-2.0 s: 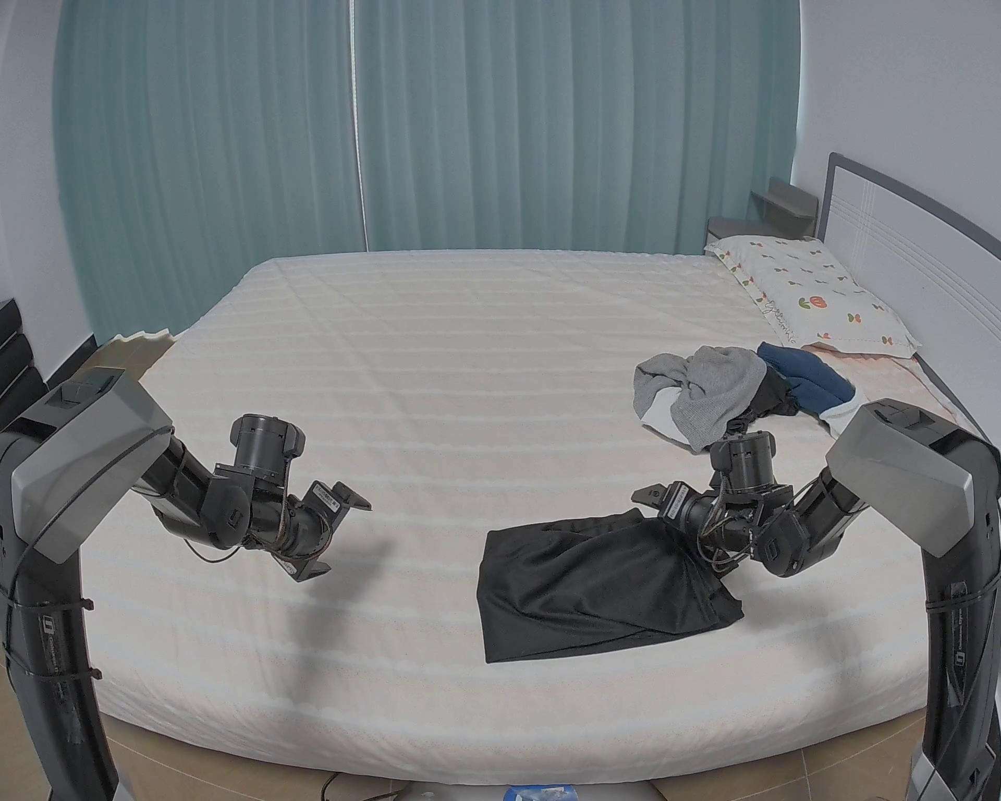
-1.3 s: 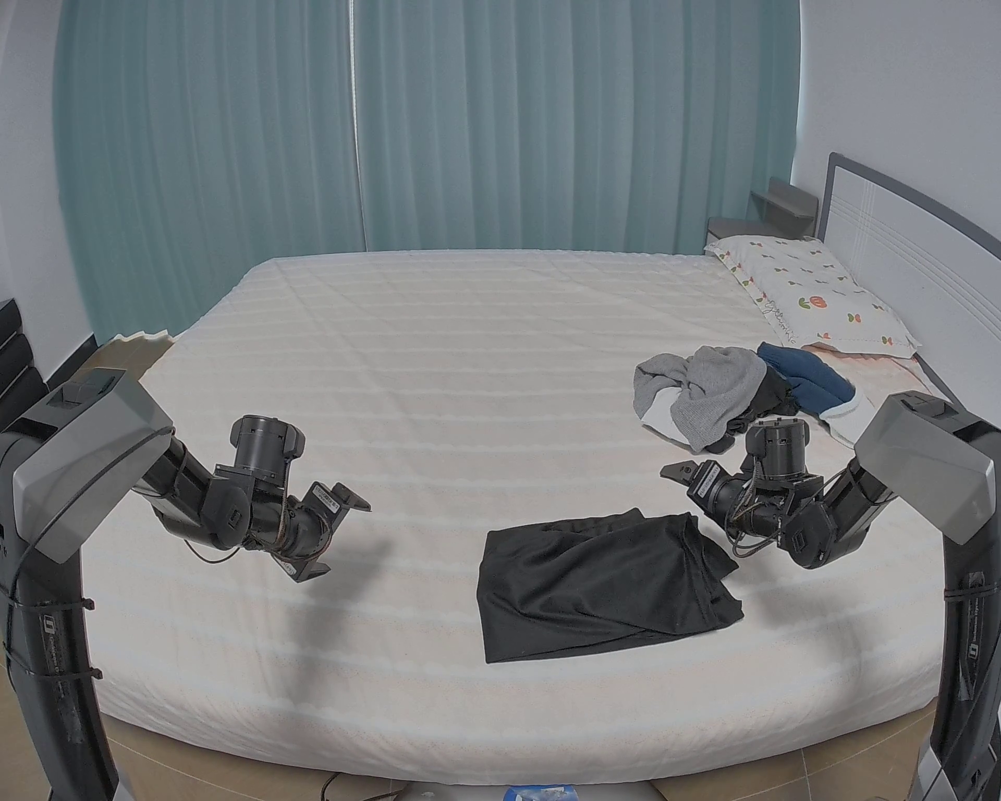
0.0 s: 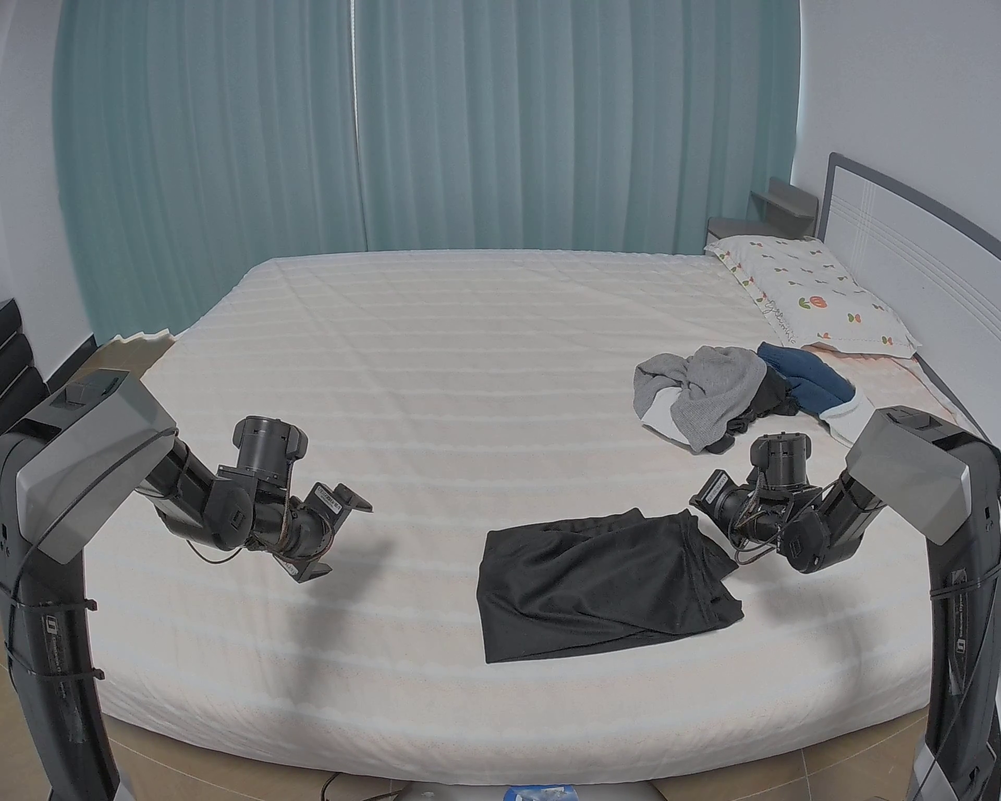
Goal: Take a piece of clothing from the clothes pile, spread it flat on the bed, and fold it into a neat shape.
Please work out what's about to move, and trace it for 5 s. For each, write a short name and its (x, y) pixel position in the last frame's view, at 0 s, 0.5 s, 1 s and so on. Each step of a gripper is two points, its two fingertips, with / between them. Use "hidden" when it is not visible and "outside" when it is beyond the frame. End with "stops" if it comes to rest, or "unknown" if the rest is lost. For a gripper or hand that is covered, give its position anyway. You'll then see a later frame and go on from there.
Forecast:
robot's right gripper: (694, 494)/(696, 496) (694, 492)/(700, 500) (666, 478)/(699, 518) (681, 498)/(686, 504) (697, 494)/(699, 496) (685, 462)/(717, 504) (696, 540)/(734, 567) (700, 564)/(737, 585) (686, 572)/(724, 590) (717, 584)/(720, 585) (737, 591)/(740, 592)

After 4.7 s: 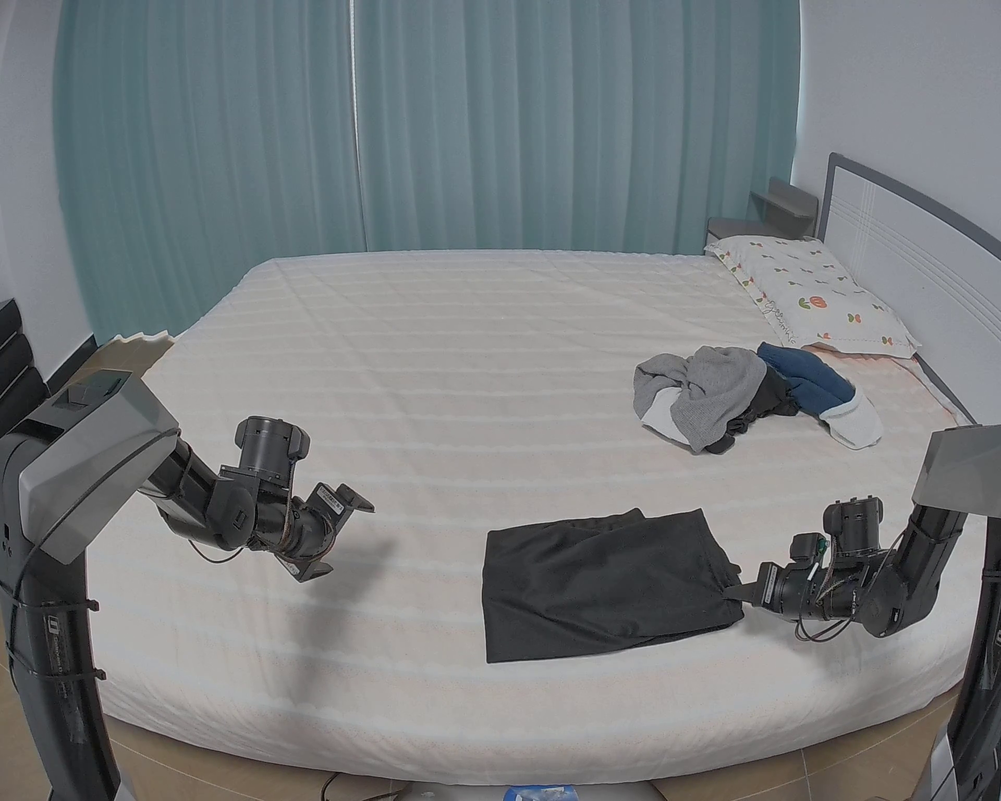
robot's right gripper: (728, 586)/(730, 587) (741, 594)/(743, 595) (722, 574)/(759, 587) (695, 481)/(731, 512) (681, 495)/(709, 518) (708, 496)/(709, 497) (706, 493)/(715, 503) (709, 502)/(739, 536) (718, 577)/(758, 588) (727, 605)/(742, 607) (747, 612)/(749, 612)

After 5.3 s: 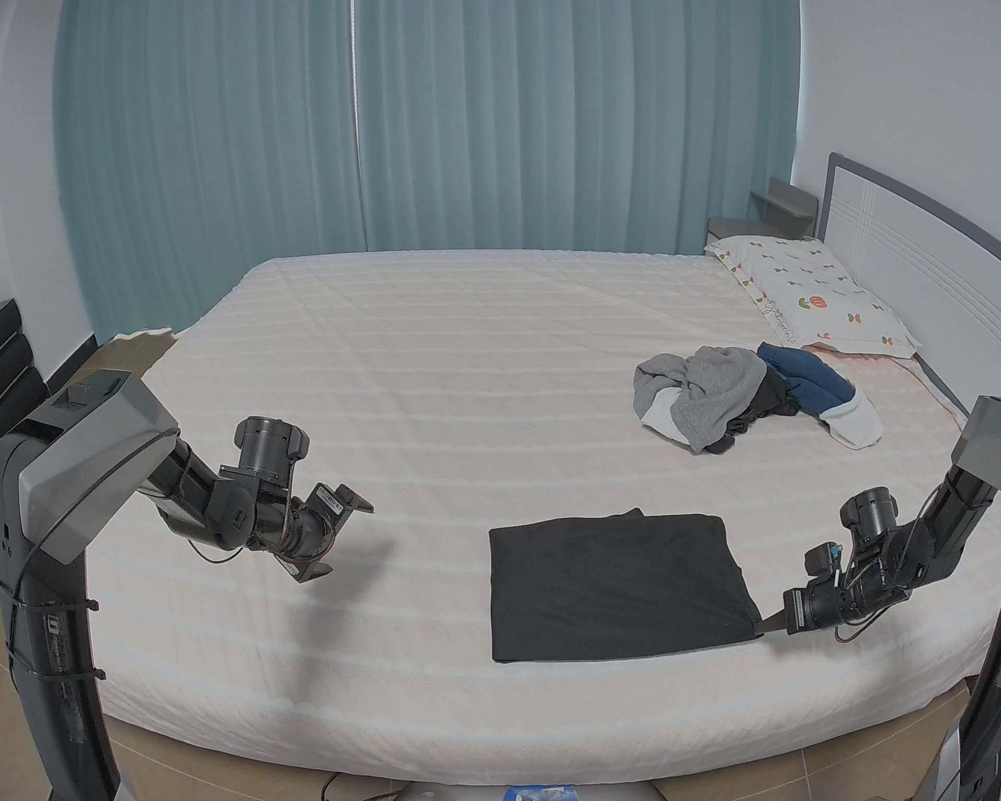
black garment: (618, 588) (619, 588) (618, 588) (617, 588) (616, 583) (614, 569) (579, 570) (552, 574) (543, 578) (535, 582) (535, 582)
robot's left gripper: (331, 568)/(371, 511) (331, 568)/(371, 511) (332, 566)/(371, 510) (339, 582)/(381, 526) (341, 584)/(384, 529) (350, 580)/(393, 524) (360, 578)/(405, 522) (362, 572)/(406, 516) (375, 560)/(428, 519) (393, 581)/(451, 552) (409, 578)/(466, 546)
robot's right gripper: (758, 623)/(760, 622) (760, 618)/(764, 618) (742, 587)/(784, 593) (743, 560)/(781, 576) (742, 549)/(779, 568) (738, 522)/(774, 547) (732, 520)/(768, 547) (711, 501)/(744, 535) (685, 519)/(721, 551) stops

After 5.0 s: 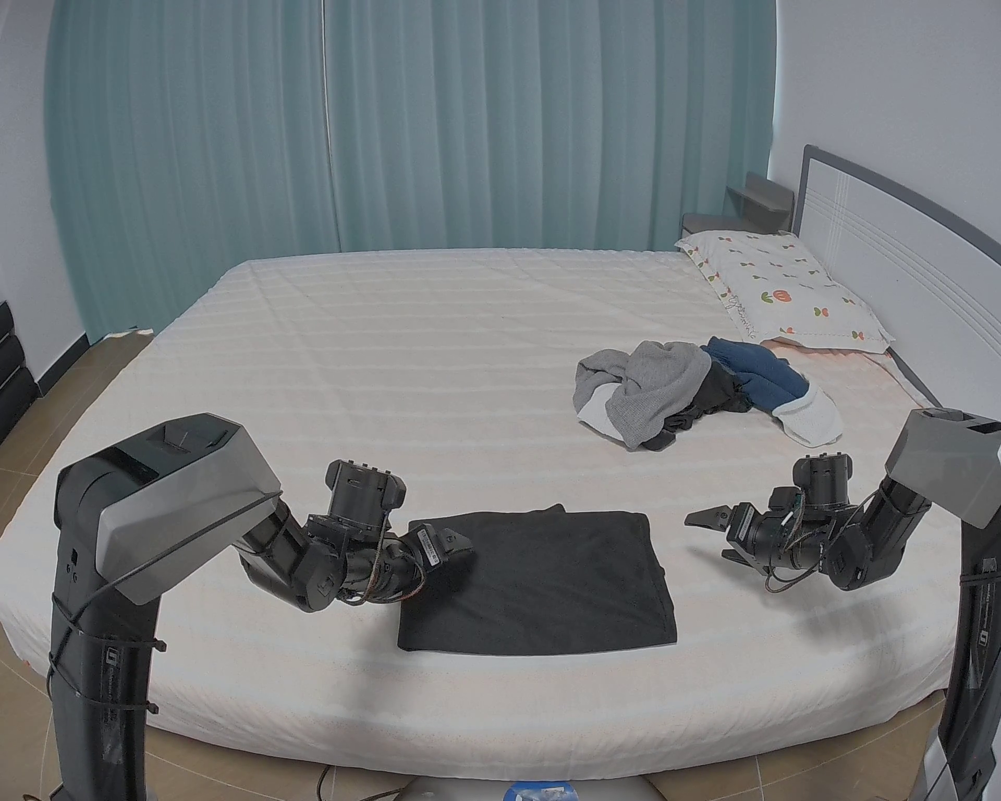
black garment: (535, 582) (532, 582) (529, 582) (526, 584) (514, 586) (504, 589) (500, 591) (498, 596) stops
robot's left gripper: (409, 578)/(466, 546) (428, 564)/(433, 561) (420, 571)/(426, 568) (412, 568)/(418, 565) (403, 569)/(408, 565) (387, 569)/(392, 566) (381, 575)/(386, 572) (381, 579)/(387, 575) (370, 596)/(405, 576) (365, 570)/(418, 528) (380, 543)/(383, 541)

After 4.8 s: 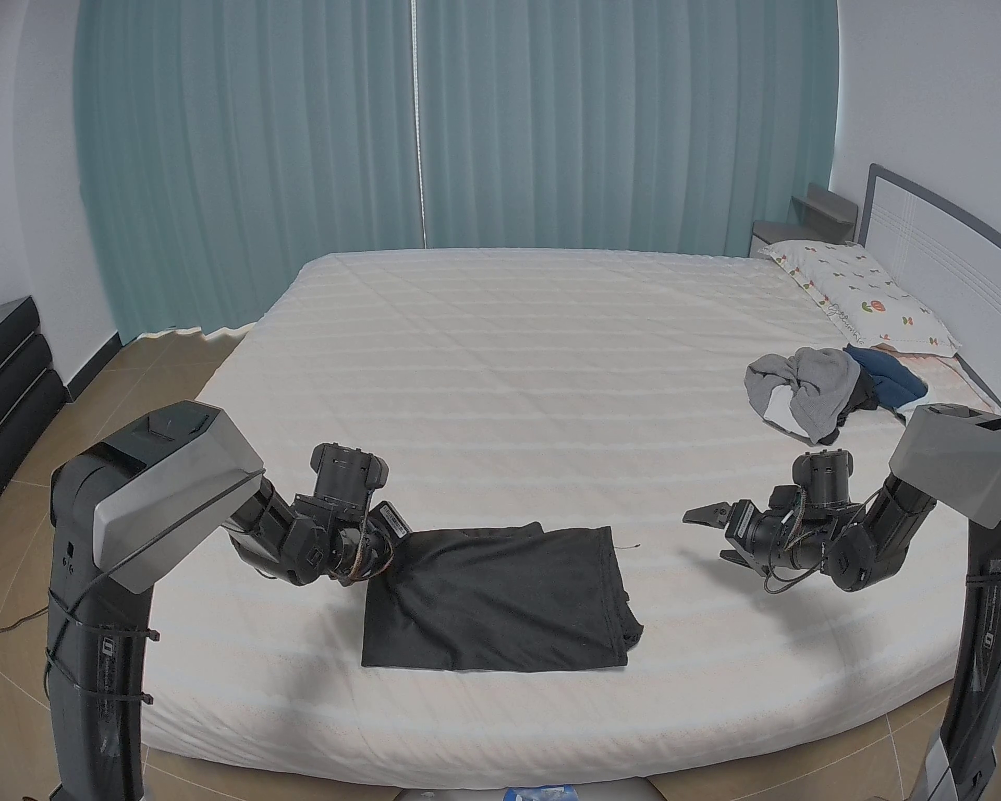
robot's left gripper: (376, 553)/(401, 533) (369, 543)/(372, 540) (349, 557)/(390, 514) (308, 489)/(359, 434) (181, 438)/(244, 376) (13, 494)/(71, 448) outside outside outside/(51, 637) (73, 669)/(143, 718) (73, 670)/(142, 726)
robot's right gripper: (688, 510)/(723, 546) (690, 510)/(725, 546) (694, 487)/(729, 522) (753, 438)/(794, 472) (885, 434)/(925, 445) (950, 596)/(995, 557) (988, 633)/outside (974, 634)/outside (929, 675)/(992, 623) (934, 669)/(998, 616) (938, 664)/(993, 624)

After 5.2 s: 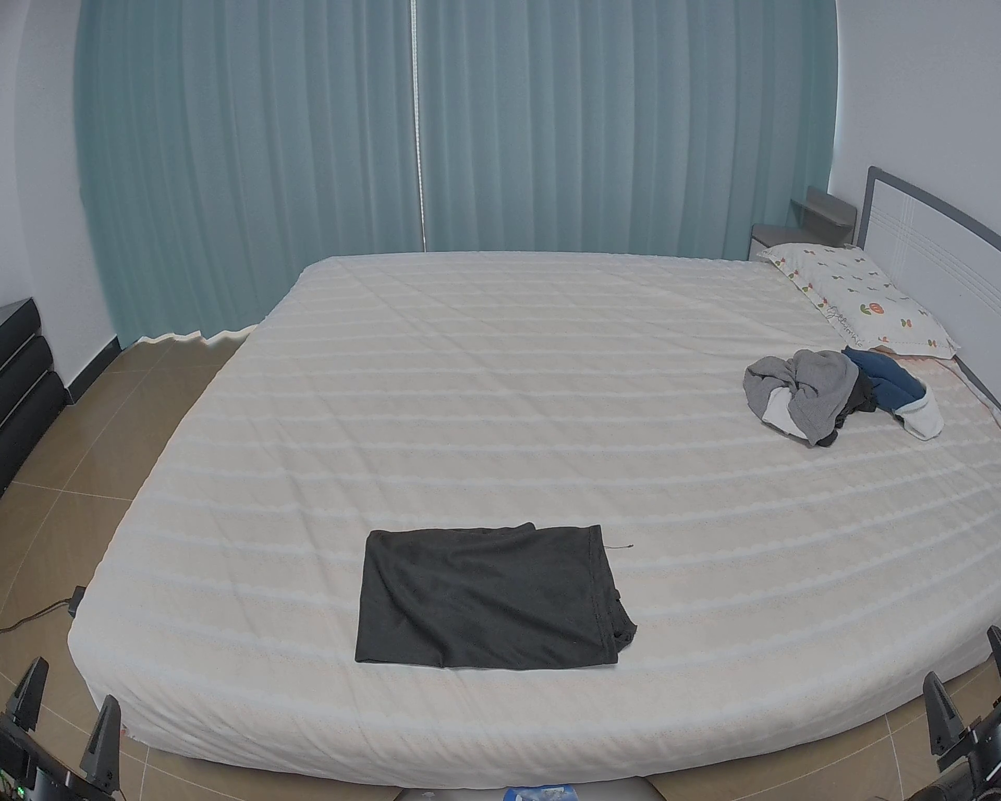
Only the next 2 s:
robot's right gripper: (937, 666)/(994, 625) (937, 666)/(993, 626) (925, 682)/(986, 624) (922, 695)/(982, 642) (941, 671)/(995, 636)

